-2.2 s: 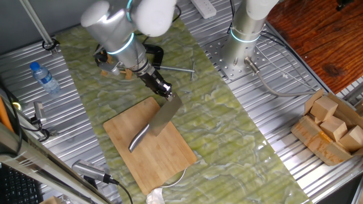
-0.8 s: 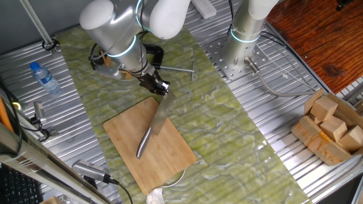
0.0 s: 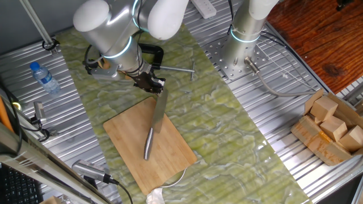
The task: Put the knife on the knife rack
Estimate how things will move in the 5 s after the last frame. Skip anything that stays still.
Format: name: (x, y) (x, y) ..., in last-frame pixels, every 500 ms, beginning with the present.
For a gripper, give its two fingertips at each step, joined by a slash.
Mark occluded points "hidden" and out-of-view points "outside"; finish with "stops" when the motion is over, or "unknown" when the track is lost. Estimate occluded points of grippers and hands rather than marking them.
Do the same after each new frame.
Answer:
gripper: (162, 93)/(162, 93) (157, 91)/(157, 91) (154, 90)/(154, 90) (152, 91)/(152, 91) stops

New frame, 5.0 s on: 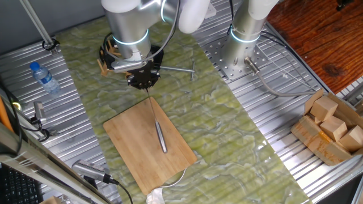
steel cleaver knife: (157, 123) (158, 122) (157, 124) (157, 125) (157, 125) (157, 125) (152, 121) (145, 121) stops
gripper: (150, 91)/(150, 91) (151, 90)/(151, 90) (151, 91)/(150, 92) (151, 93)/(150, 93) (151, 93)/(150, 93) (151, 93)/(150, 93) (151, 93)/(150, 93) (155, 97)/(151, 98) (154, 98)/(154, 98) (151, 98)/(151, 98) (148, 99)/(146, 99)

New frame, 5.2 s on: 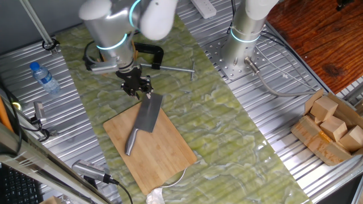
gripper: (150, 98)/(145, 99) (152, 95)/(144, 97) (155, 94)/(147, 96) (155, 94)/(148, 96) (156, 94)/(149, 96) (157, 94)/(150, 96) (156, 95)/(151, 96) (155, 95)/(152, 95) (154, 95)/(152, 95) (152, 94)/(151, 94) (147, 95)/(146, 95)

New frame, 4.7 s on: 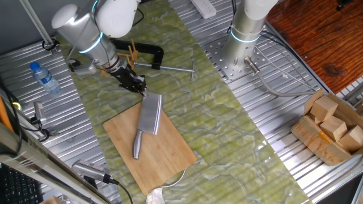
steel cleaver knife: (148, 122) (146, 123) (143, 124) (140, 125) (138, 123) (137, 121) (137, 118) stops
gripper: (150, 94)/(149, 95) (146, 96)/(144, 96) (142, 98)/(141, 98) (138, 99)/(137, 99) (135, 97)/(134, 98) (135, 95)/(134, 95) (135, 91)/(134, 91) stops

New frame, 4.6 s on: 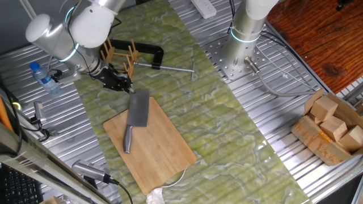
gripper: (135, 91)/(133, 92) (136, 91)/(133, 92) (134, 92)/(130, 93) (130, 94)/(126, 95) (128, 95)/(125, 96) (128, 96)/(124, 97) (129, 96)/(122, 96) (130, 96)/(122, 96) (125, 95)/(118, 96) (124, 97)/(118, 98) (127, 102)/(121, 103)

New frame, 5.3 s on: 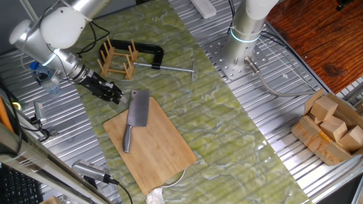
gripper: (129, 102)/(123, 104) (130, 104)/(124, 106) (134, 106)/(128, 108) (136, 105)/(131, 108) (137, 105)/(132, 107) (139, 103)/(134, 106) (140, 103)/(135, 105) stops

